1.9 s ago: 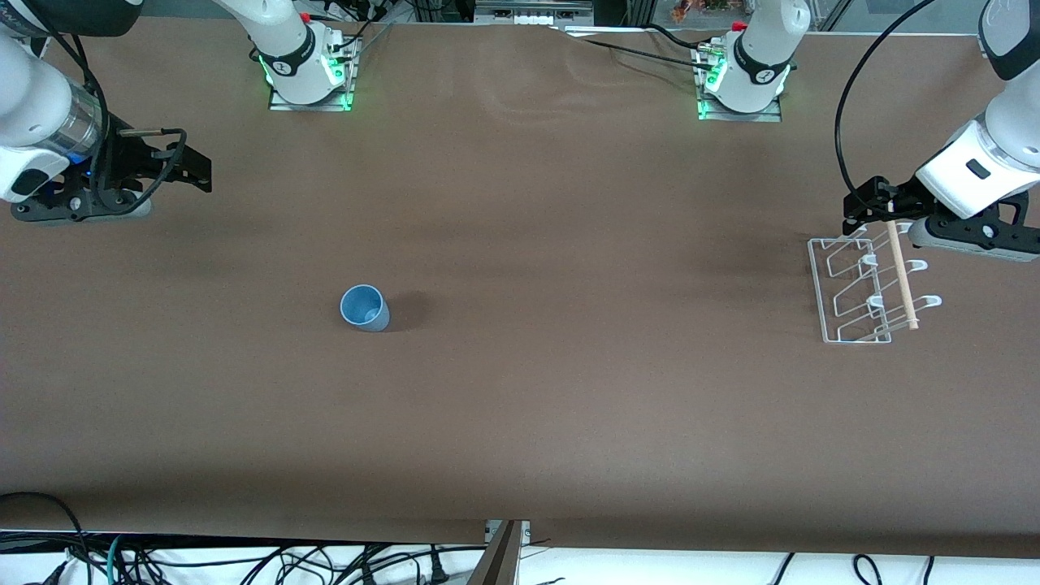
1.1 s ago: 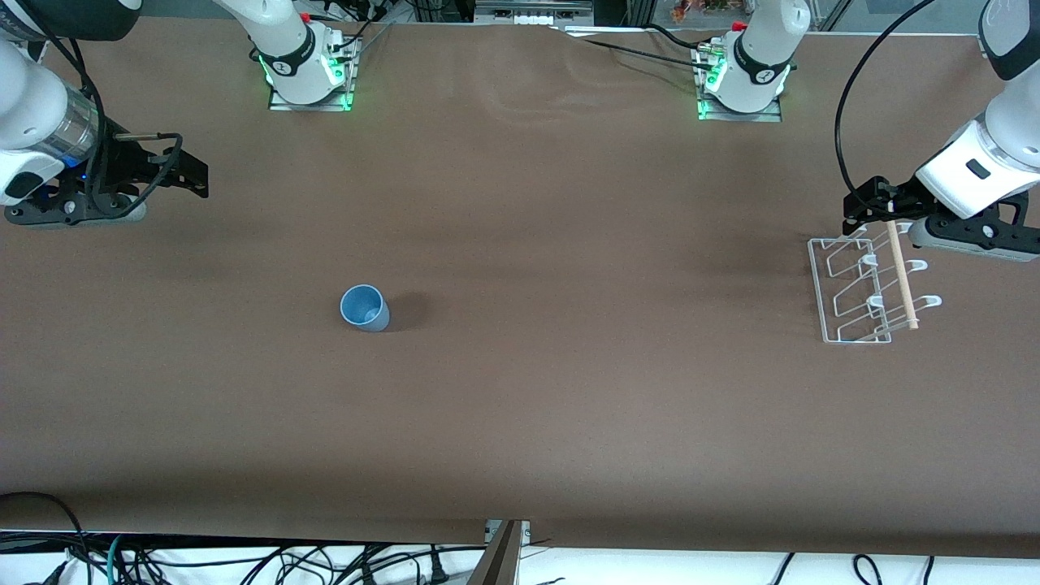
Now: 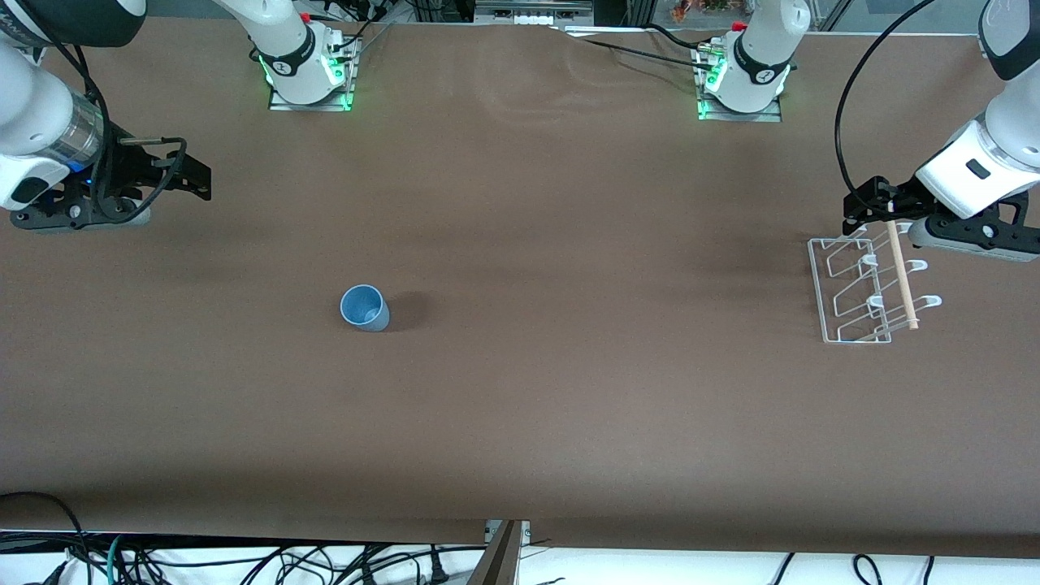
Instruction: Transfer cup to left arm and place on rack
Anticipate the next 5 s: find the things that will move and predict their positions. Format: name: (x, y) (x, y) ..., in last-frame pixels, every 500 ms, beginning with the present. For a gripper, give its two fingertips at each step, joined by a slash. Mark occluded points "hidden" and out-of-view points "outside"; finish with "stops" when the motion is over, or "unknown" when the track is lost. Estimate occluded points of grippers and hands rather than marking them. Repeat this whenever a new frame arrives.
blue cup: (364, 307) (364, 307) (364, 307) (364, 307) (364, 307) (364, 307) (364, 307) (367, 310) (415, 300) (506, 283) (560, 266)
robot's left gripper: (846, 230)/(910, 241) (846, 230)/(910, 241) (846, 230)/(910, 241) (846, 229)/(909, 240) (846, 229)/(909, 240) (846, 229)/(909, 240) (845, 229)/(909, 240) (839, 227)/(903, 239) (807, 218)/(863, 240) (753, 207)/(787, 249) (702, 208)/(715, 263)
robot's right gripper: (143, 199)/(206, 195) (152, 209)/(213, 204) (211, 253)/(265, 246) (271, 282)/(318, 275) (314, 297)/(357, 290) (317, 306)/(360, 299) (333, 310)/(353, 306) (343, 310)/(345, 310) (388, 296)/(390, 296) (472, 277)/(473, 278) (562, 242)/(564, 243)

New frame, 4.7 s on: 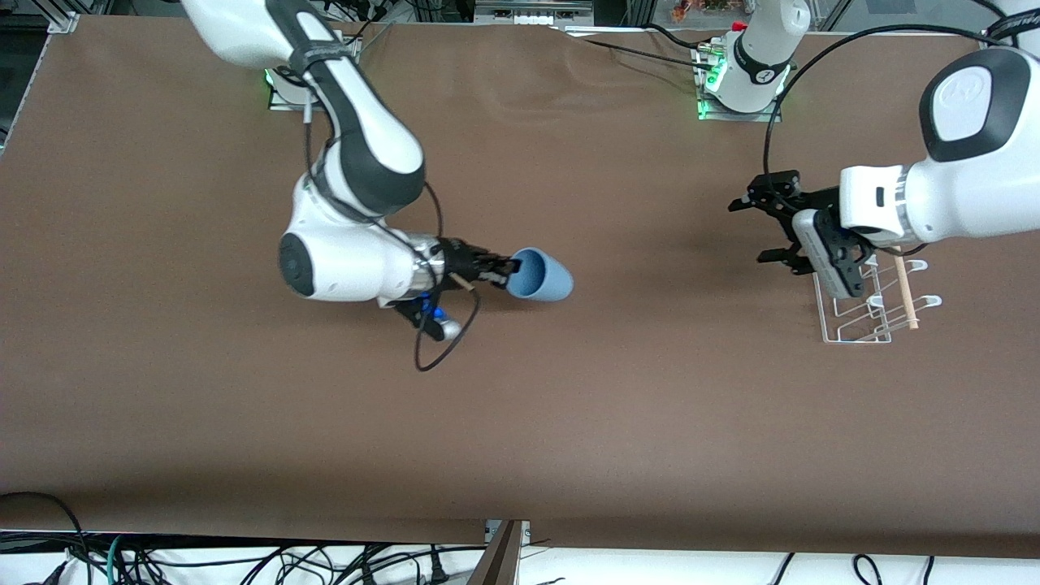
blue cup: (540, 276) (571, 261) (603, 245) (614, 240) (619, 238) hidden hidden hidden hidden (900, 261) (887, 268)
robot's left gripper: (733, 208)/(760, 254) (691, 210)/(699, 266) (648, 217)/(650, 274) (608, 216)/(609, 267) (607, 221)/(607, 266) (634, 223)/(633, 267) (712, 230)/(715, 273) (804, 241)/(812, 282) (890, 219)/(906, 261) (897, 252)/(918, 289) (886, 256)/(906, 289)
robot's right gripper: (512, 264)/(514, 265) (569, 239)/(571, 241) (581, 231)/(582, 232) (591, 223)/(593, 224) (591, 224)/(594, 227) (509, 260)/(533, 279) (323, 263)/(359, 292) (226, 251)/(264, 274) (205, 209)/(257, 218) (155, 191)/(215, 191) (152, 192)/(212, 191)

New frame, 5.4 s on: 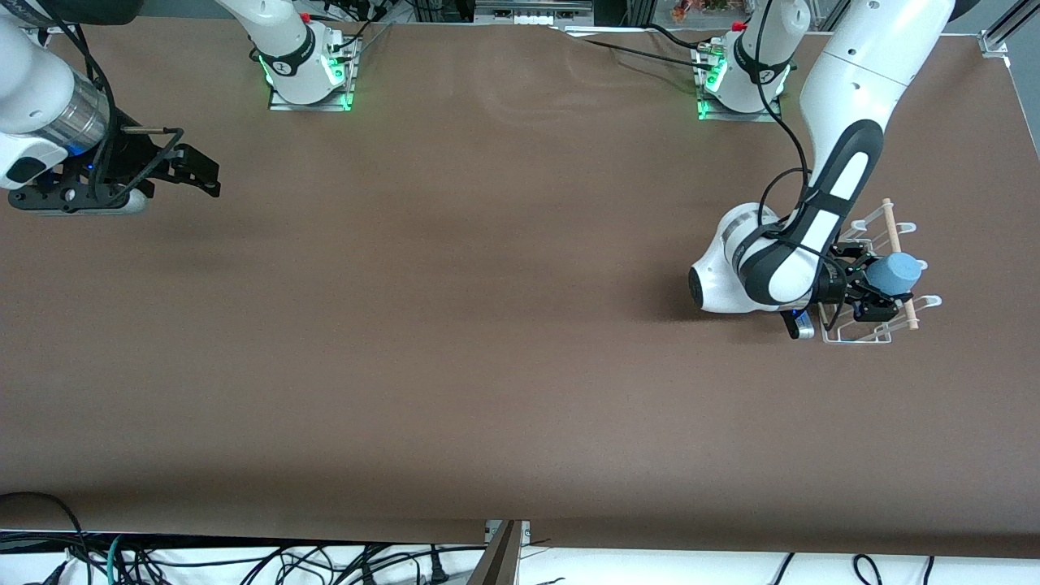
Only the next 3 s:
blue cup: (892, 275) (886, 276) hidden hidden hidden (858, 317) (858, 317)
robot's left gripper: (893, 263)/(912, 296) (887, 265)/(907, 298) (887, 263)/(917, 301) (843, 257)/(898, 283) (841, 277)/(907, 293) (838, 267)/(904, 282) unknown

